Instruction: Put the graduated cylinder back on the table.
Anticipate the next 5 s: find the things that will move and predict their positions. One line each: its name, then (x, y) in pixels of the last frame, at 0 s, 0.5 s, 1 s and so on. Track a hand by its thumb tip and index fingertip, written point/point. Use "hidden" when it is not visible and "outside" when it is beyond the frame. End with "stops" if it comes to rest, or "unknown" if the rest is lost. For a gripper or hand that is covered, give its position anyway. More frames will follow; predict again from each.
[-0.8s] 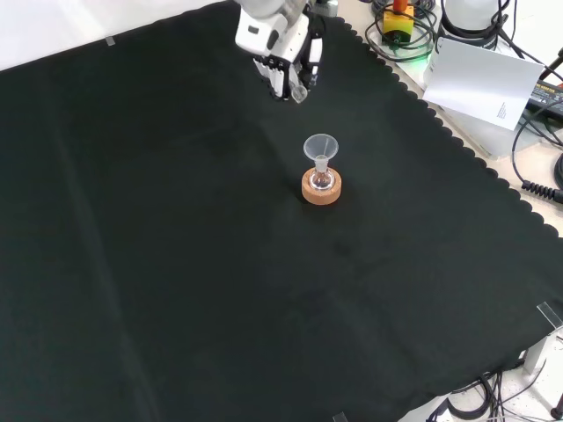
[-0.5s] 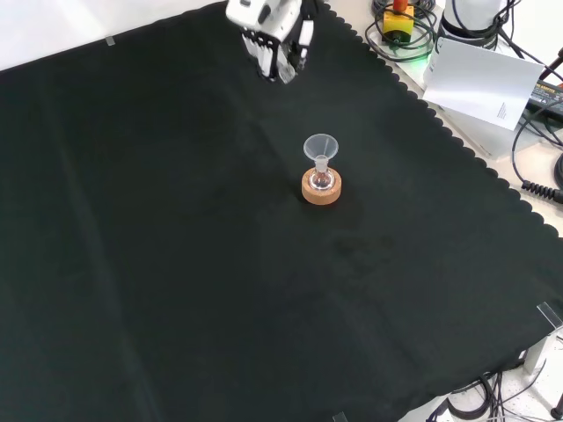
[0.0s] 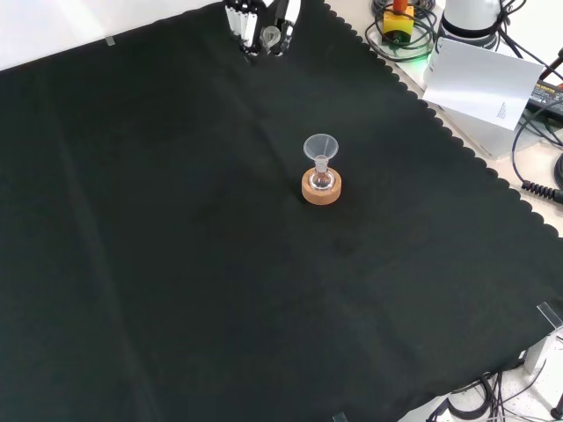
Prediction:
clear graduated cylinder: (269, 34) (267, 107) (252, 130) (232, 141) (222, 152) (218, 160) (215, 165) (214, 165) (212, 167) (209, 168) (206, 170)
five-fingered robot hand: (278, 51)/(252, 54) (281, 116)/(256, 119) (266, 136)/(241, 140) (245, 148)/(220, 149) (234, 159)/(209, 158) (230, 168)/(206, 166) (227, 172)/(203, 171) (226, 172)/(202, 171) (225, 168)/(194, 169) (225, 163)/(183, 166) (224, 158)/(172, 164)

